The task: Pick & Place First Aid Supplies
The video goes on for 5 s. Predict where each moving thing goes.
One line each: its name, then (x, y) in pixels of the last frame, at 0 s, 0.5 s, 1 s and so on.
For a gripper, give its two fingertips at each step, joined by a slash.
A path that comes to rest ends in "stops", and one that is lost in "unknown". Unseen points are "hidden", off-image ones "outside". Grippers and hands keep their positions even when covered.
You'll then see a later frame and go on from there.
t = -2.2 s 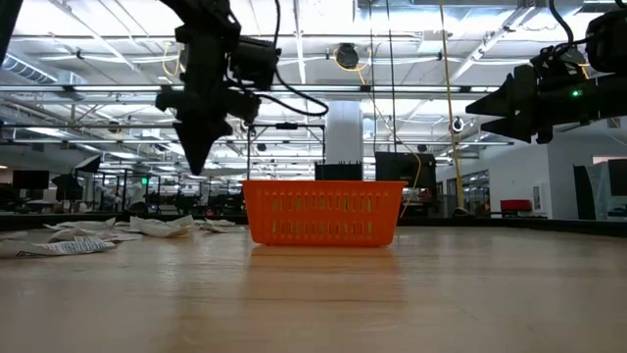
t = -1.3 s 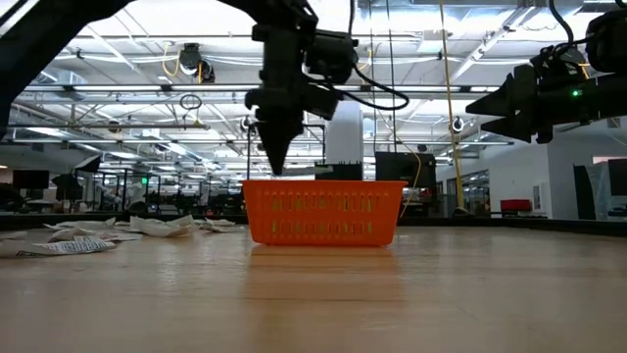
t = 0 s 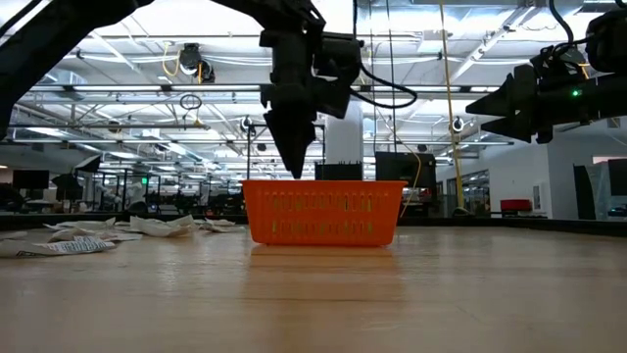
white first aid packet: (198, 224) (198, 224) (198, 224) (198, 224) (198, 224) (198, 224) (197, 224) (197, 224) (189, 200) (178, 169) (235, 158)
robot's left gripper: (297, 178)/(290, 172) (272, 178)/(282, 173) (251, 182)/(265, 178) (221, 186)/(237, 184) (204, 188)/(221, 186) (191, 211)/(210, 214) (192, 228)/(211, 228) (196, 229)/(201, 229) (190, 206)/(190, 206) (182, 173)/(182, 173) (240, 161)/(240, 161)

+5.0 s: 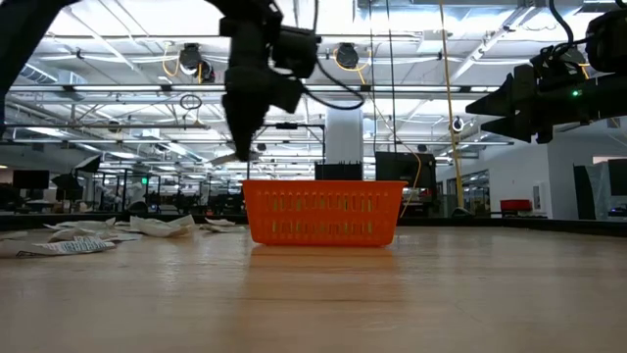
white first aid packet: (235, 158) (288, 170) hidden hidden hidden hidden hidden hidden hidden hidden hidden
robot's left gripper: (240, 161)/(240, 161) (296, 165)/(296, 165) (324, 198)/(324, 198) (324, 197)/(329, 196) (317, 182)/(332, 177) (292, 182)/(323, 178) (258, 187)/(291, 184) (239, 192)/(272, 191) (219, 200)/(252, 197) (201, 212)/(237, 211) (188, 224)/(225, 224)

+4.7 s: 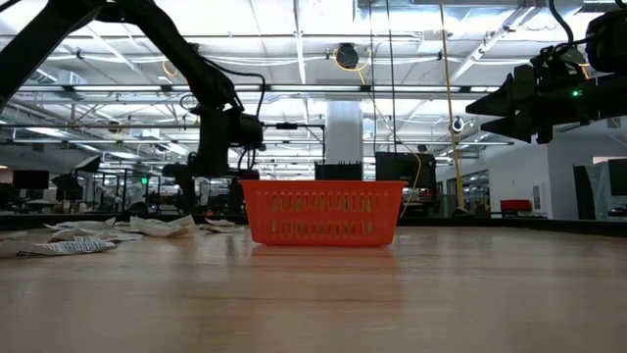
white first aid packet: (218, 224) (216, 223) (211, 224) (214, 204) (217, 184) (231, 167) (292, 159) hidden hidden hidden hidden
robot's left gripper: (192, 219)/(229, 220) (183, 227)/(221, 228) (192, 228)/(215, 229) (210, 224)/(211, 224) (198, 188)/(198, 188) (225, 170)/(225, 170) (286, 161)/(286, 161) (298, 181)/(298, 181) (316, 197)/(315, 197) (302, 173)/(318, 170) (280, 173)/(317, 167)

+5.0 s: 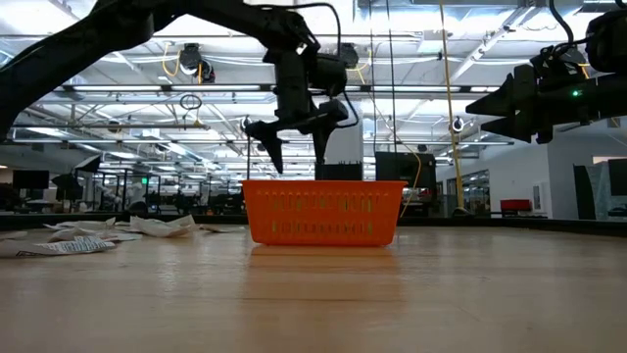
white first aid packet: (134, 226) (134, 226) (134, 226) (134, 226) (134, 226) (134, 226) (135, 225) (135, 225) (141, 224) (147, 224) (150, 224)
robot's left gripper: (280, 173)/(317, 167) (244, 184)/(281, 182) (214, 196)/(246, 191) (188, 204)/(220, 195) (158, 212)/(189, 205) (138, 217)/(172, 213) (127, 229)/(164, 227) (125, 230)/(158, 229) (141, 229)/(142, 229) (147, 217)/(149, 217) (141, 222)/(162, 223)

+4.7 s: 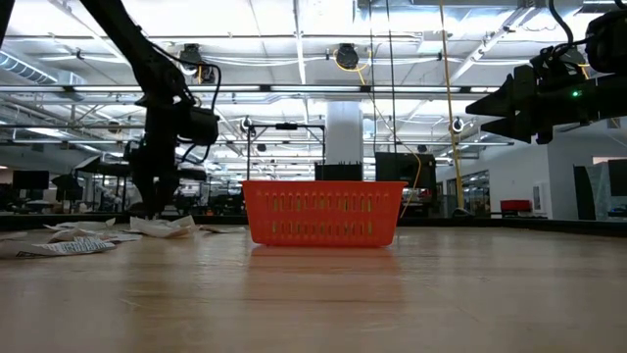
white first aid packet: (150, 224) (150, 224) (150, 224) (150, 224) (151, 224) (160, 214) (179, 190) (187, 181) (231, 170) (311, 151) hidden
robot's left gripper: (148, 221)/(154, 221) (137, 217)/(165, 217) (138, 213)/(162, 216) (138, 217)/(161, 221) (140, 223)/(157, 228) (154, 227)/(154, 228) (183, 189)/(183, 189) (191, 180)/(191, 180) (227, 168)/(227, 168) (308, 164)/(308, 164) (320, 202)/(320, 202)

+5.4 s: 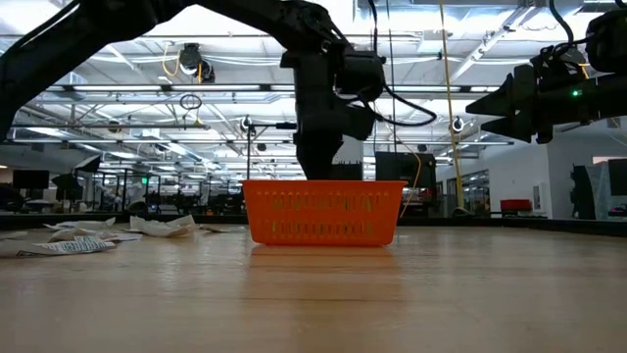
white first aid packet: (160, 227) (160, 227) (160, 227) (160, 227) (161, 228) (169, 225) (163, 190) (173, 163) hidden hidden hidden
robot's left gripper: (321, 197)/(323, 196) (316, 162)/(319, 154) (258, 175)/(244, 166) (210, 198)/(185, 196) (189, 243)/(161, 248) (178, 246)/(176, 247) (184, 196)/(184, 196) (208, 166)/(208, 166) (296, 148)/(296, 148) (323, 187)/(323, 187) (336, 195)/(336, 194)

